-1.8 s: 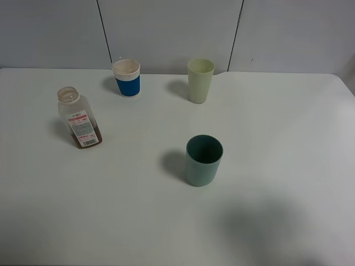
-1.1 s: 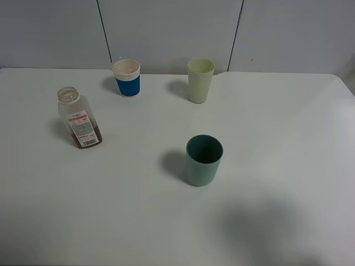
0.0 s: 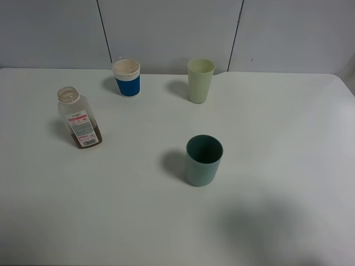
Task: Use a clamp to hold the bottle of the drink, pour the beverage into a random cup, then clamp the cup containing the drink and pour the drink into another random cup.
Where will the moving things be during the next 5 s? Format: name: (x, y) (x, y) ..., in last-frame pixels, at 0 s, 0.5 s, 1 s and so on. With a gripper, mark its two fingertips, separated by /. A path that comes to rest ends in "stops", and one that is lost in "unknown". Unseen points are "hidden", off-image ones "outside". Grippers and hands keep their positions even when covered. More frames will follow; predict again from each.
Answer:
black two-finger gripper: outside outside outside outside outside outside outside outside (49, 158)/(27, 120) (56, 155)/(34, 117) (67, 149)/(47, 112)

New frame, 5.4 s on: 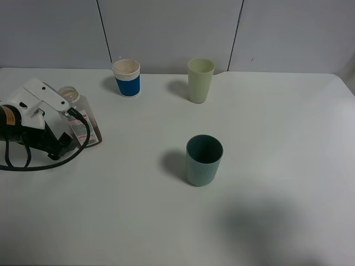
clear plastic drink bottle: (79, 119) (79, 119) (79, 119) (79, 118) (78, 116) (77, 114) (62, 102) (61, 99) (81, 100) (110, 101) (137, 108)
black two-finger gripper: (77, 144)/(58, 108) (86, 144)/(65, 109) (99, 143)/(77, 112) (102, 137)/(82, 110) (96, 132)/(79, 111) (89, 127)/(77, 111) (74, 114)/(54, 102) (71, 112)/(50, 100) (89, 115)/(69, 97) (115, 116)/(98, 92) (138, 123)/(126, 95)

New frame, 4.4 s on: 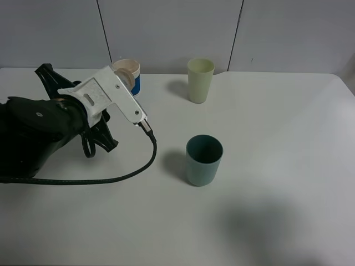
clear plastic drink bottle: (106, 100) (134, 108) (161, 115) (167, 115) (169, 112) (171, 109) (171, 107) (171, 105) (170, 104) (171, 102) (172, 101)
black two-finger gripper: (112, 115)/(94, 92) (135, 122)/(123, 95) (158, 129)/(151, 98) (161, 129)/(160, 97) (163, 126)/(165, 95) (161, 123)/(168, 93) (161, 121)/(170, 91) (160, 119)/(171, 91) (159, 118)/(171, 90) (160, 117)/(173, 89) (160, 115)/(175, 87)

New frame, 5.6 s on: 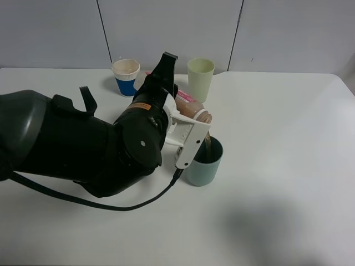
clear plastic drink bottle: (172, 99) (173, 96) (174, 94) (176, 92) (180, 89) (184, 87) (186, 86) (187, 85) (198, 98) (173, 81) (133, 60)
black two-finger gripper: (160, 113)/(176, 85) (160, 110)/(177, 84) (160, 108)/(179, 83) (162, 105)/(182, 81) (165, 102)/(187, 79) (169, 99)/(191, 78) (170, 97)/(194, 78) (171, 97)/(195, 78) (182, 111)/(192, 82) (169, 99)/(161, 71) (142, 81)/(122, 59)

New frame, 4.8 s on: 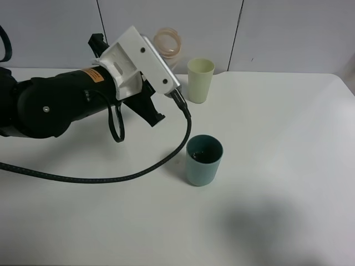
clear plastic drink bottle: (149, 66) (109, 52) (59, 57) (59, 81) (61, 100) (64, 107) (66, 109) (68, 111) stops
black two-finger gripper: (154, 86)/(135, 61) (125, 73)/(102, 56) (76, 70)/(53, 57) (75, 92)/(55, 79) (75, 110)/(58, 97) (79, 117)/(62, 103) (80, 119)/(63, 105) (83, 120)/(66, 106) (86, 122)/(66, 105) (90, 125)/(61, 101) (88, 125)/(54, 99)

